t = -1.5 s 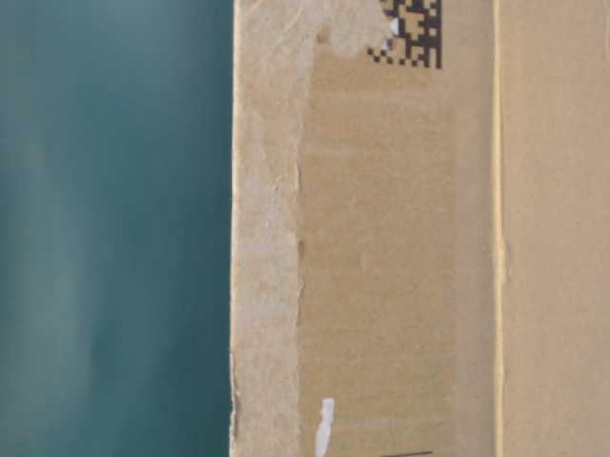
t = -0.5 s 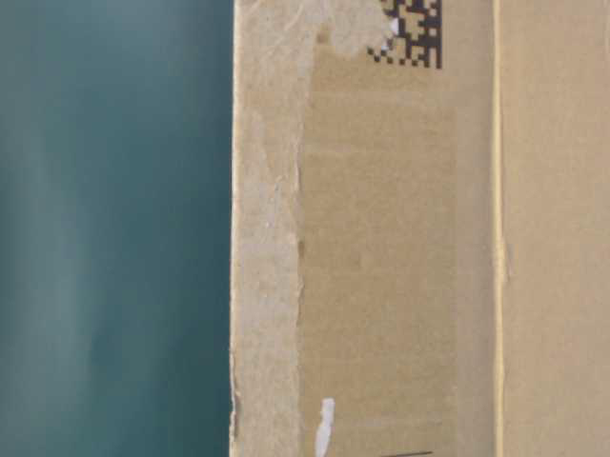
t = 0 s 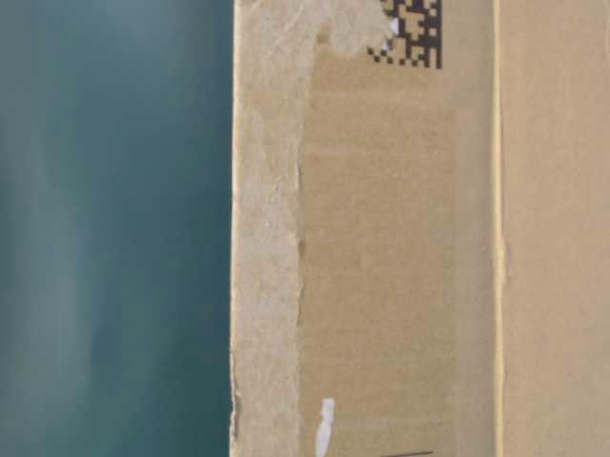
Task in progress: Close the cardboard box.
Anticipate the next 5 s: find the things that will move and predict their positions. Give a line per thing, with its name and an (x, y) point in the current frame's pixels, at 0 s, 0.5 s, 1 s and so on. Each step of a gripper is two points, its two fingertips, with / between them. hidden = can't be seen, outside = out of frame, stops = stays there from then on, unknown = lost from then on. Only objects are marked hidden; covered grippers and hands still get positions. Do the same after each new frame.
cardboard box: (421, 228) (421, 228) (421, 228) (421, 228) (421, 228) (421, 228) (421, 228) (421, 228) (421, 228) (421, 228) (466, 238)
left gripper: outside outside outside (367, 319)/(374, 326) (356, 256)/(361, 261) (365, 207)/(370, 211) (378, 203)/(382, 207) stops
right gripper: outside outside (310, 119)/(316, 114) (355, 129)/(362, 124) (377, 134)/(384, 130) (379, 135)/(386, 130) outside outside outside (274, 15)/(288, 14) (377, 74)/(391, 71)

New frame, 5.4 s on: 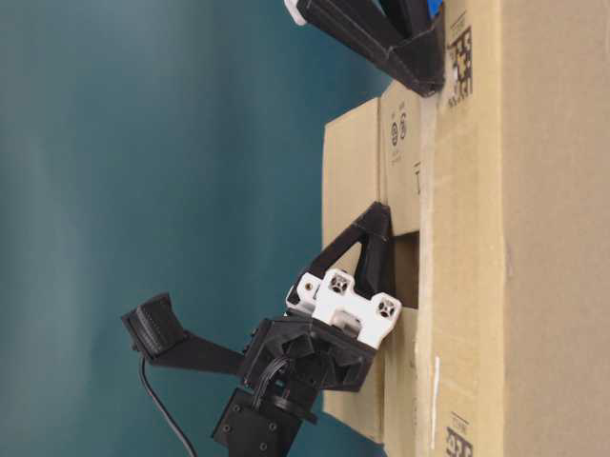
cardboard box: (478, 240) (466, 242) (463, 242) (463, 242) (458, 242) (449, 243) (470, 239) (486, 237) (499, 234) stops
left gripper: (378, 203)/(386, 208) (268, 210)/(277, 215) (248, 254)/(256, 259) (294, 279)/(298, 285) (296, 274)/(301, 280) (278, 270)/(283, 277) (334, 285)/(340, 293) (365, 295)/(373, 302) (386, 308)/(396, 315) (352, 339)/(365, 348) (334, 376)/(351, 386)
right gripper: (425, 95)/(439, 90) (422, 99)/(436, 94) (417, 103)/(432, 96) (415, 105)/(430, 97) (413, 105)/(428, 98) (409, 108)/(424, 100) (406, 111)/(420, 104) (401, 117)/(415, 110) (398, 123)/(411, 116) (403, 127)/(416, 120) (407, 129)/(419, 123)

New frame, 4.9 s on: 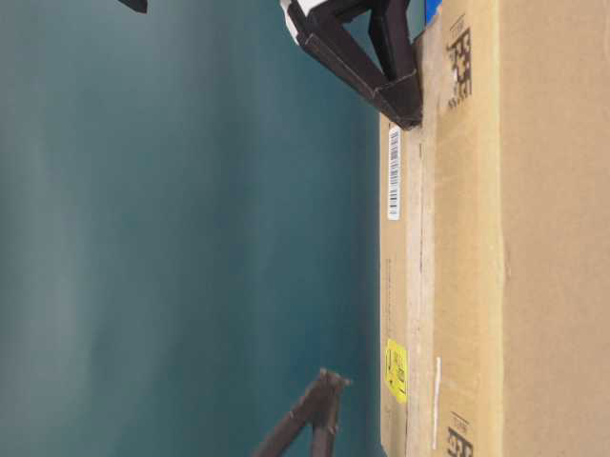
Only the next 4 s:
left gripper: (325, 370)/(342, 381) (390, 410)/(406, 418) (406, 418)/(421, 426) stops

